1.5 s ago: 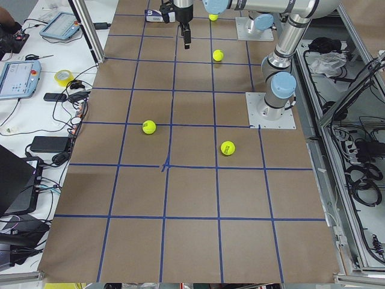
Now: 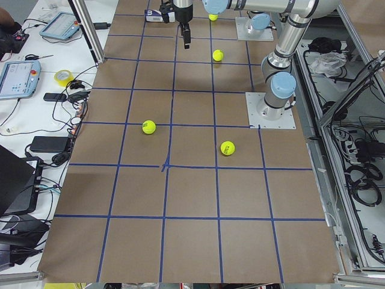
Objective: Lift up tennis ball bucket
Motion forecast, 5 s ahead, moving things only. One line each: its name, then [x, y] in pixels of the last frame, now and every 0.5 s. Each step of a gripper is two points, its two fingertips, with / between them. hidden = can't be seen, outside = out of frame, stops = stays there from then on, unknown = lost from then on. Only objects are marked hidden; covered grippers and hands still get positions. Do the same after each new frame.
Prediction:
white and blue tennis ball can: [160, 16] [160, 16] [160, 16] [160, 16] [160, 16] [160, 16] [159, 15] [157, 14] [156, 17] [158, 30] [160, 43]
right gripper: [187, 49]/[187, 46] [187, 49]/[187, 46] [187, 48]/[187, 46] [186, 53]/[186, 51] [184, 60]/[184, 57] [183, 65]/[183, 62] [183, 68]/[183, 65] [184, 70]/[184, 67] stops
left gripper: outside outside [152, 16]/[152, 8] [154, 17]/[154, 10] [156, 19]/[157, 12] [158, 20]/[159, 13] [157, 19]/[158, 12] [156, 18]/[157, 11] [154, 20]/[156, 14] [155, 31]/[161, 30] [156, 42]/[166, 45]

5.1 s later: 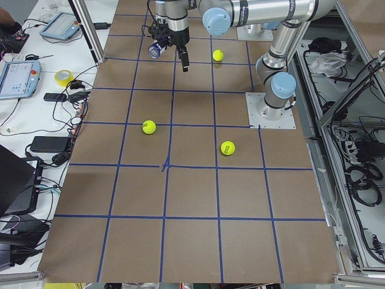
white and blue tennis ball can: [161, 46] [165, 55] [170, 63] [170, 65] [170, 68] stops
right gripper: [185, 72]/[185, 69] [185, 73]/[185, 70] [185, 74]/[185, 71] [184, 74]/[184, 72] [183, 74]/[183, 72] [180, 74]/[180, 72] [174, 74]/[174, 71] [171, 75]/[171, 72] [169, 77]/[169, 74] [168, 81]/[168, 77] [167, 84]/[167, 79]
left gripper: [156, 44]/[167, 48] [160, 52]/[171, 55] [164, 60]/[176, 61] [164, 54]/[176, 55] [164, 49]/[177, 50] [159, 36]/[170, 36] [151, 19]/[160, 17] [156, 8]/[160, 5] outside outside outside

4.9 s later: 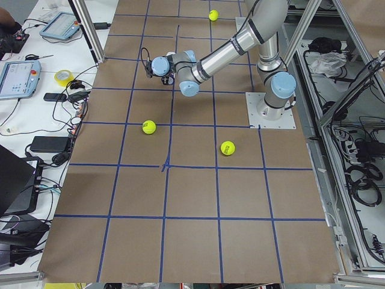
white and blue tennis ball can: [170, 69] [170, 69] [170, 68] [163, 64] [157, 59] [151, 56] [146, 56] [144, 58] [147, 60] [149, 61] [150, 62]
right gripper: [167, 84]/[167, 79] [167, 83]/[167, 79] [167, 82]/[167, 79] [160, 71]/[160, 69] [153, 60]/[153, 58] [147, 51]/[148, 49] [143, 47]/[144, 46] [143, 47]/[144, 45] [145, 50]/[147, 47] [147, 49]/[148, 45] [149, 48]/[150, 44]

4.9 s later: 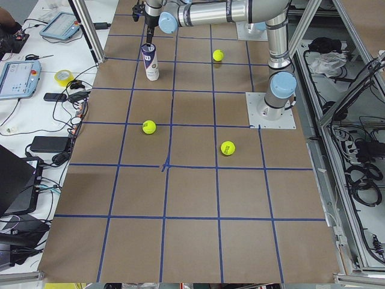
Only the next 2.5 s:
right gripper: [148, 48]/[149, 44] [155, 50]/[156, 46] [162, 52]/[162, 47] [168, 54]/[168, 48] [174, 54]/[173, 49] [177, 54]/[177, 49]

